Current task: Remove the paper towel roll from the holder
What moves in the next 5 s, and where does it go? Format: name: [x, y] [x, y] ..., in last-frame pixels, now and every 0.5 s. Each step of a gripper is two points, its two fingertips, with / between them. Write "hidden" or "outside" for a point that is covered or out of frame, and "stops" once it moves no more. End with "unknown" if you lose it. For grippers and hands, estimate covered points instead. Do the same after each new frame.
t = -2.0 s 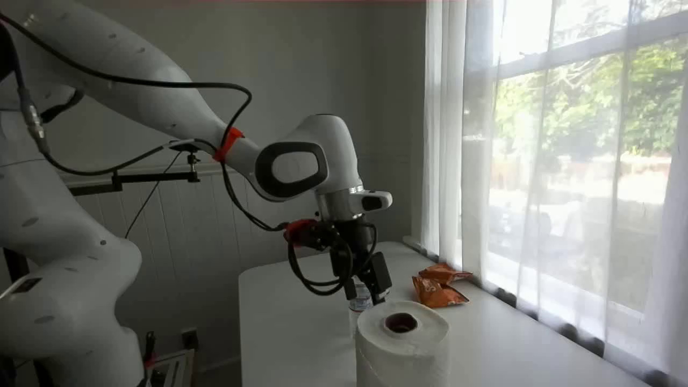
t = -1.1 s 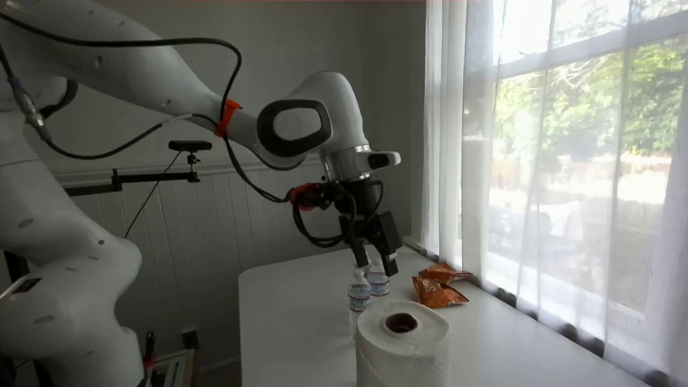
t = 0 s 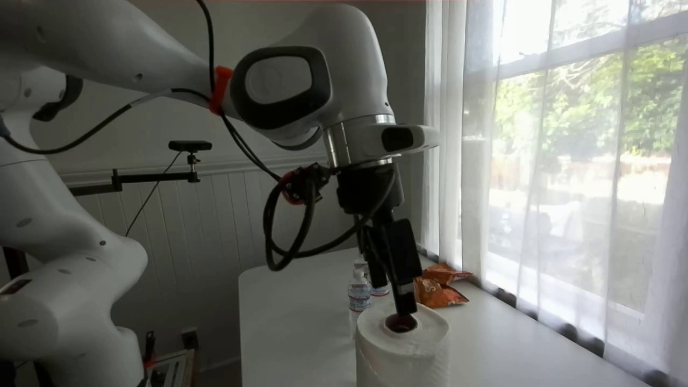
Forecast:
white paper towel roll: [402, 368] [402, 368] [402, 368] [402, 368] [402, 368] [404, 369] [406, 370] [417, 362] [422, 342] [422, 324] [429, 297]
gripper: [408, 312]/[382, 288] [408, 357]/[384, 321] [418, 373]/[395, 331] [418, 372]/[399, 327] [421, 379]/[402, 330] [425, 381]/[408, 336] [421, 369]/[414, 349] [428, 346]/[425, 339] [433, 305]/[430, 300] [431, 271]/[427, 267] [427, 220]/[424, 218]

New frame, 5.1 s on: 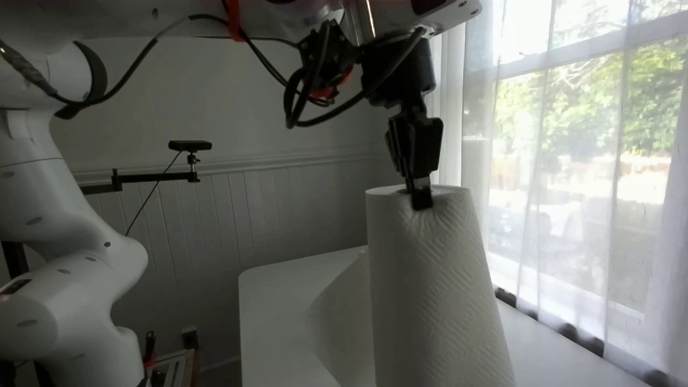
white paper towel roll: [431, 290] [433, 264] [433, 235] [442, 209] [469, 192] [478, 214] [485, 243] [491, 272] [485, 307] [476, 327] [482, 338]
gripper: [425, 208]/[421, 207] [414, 160]/[411, 160] [406, 122]/[403, 124] [408, 101]/[405, 103] [438, 85]/[434, 87] [471, 143]/[467, 143] [476, 156]/[471, 156] [477, 195]/[472, 194] [481, 242]/[477, 239] [474, 270]/[469, 267] [479, 297]/[474, 293]

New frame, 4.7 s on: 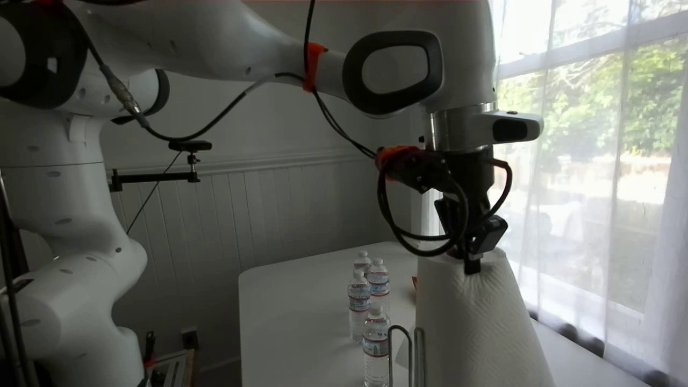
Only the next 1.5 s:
white paper towel roll: [475, 330] [486, 343] [491, 352] [493, 354]
gripper: [473, 274]/[469, 270] [486, 304]/[481, 300] [498, 319]/[492, 313] [519, 307]/[490, 287]

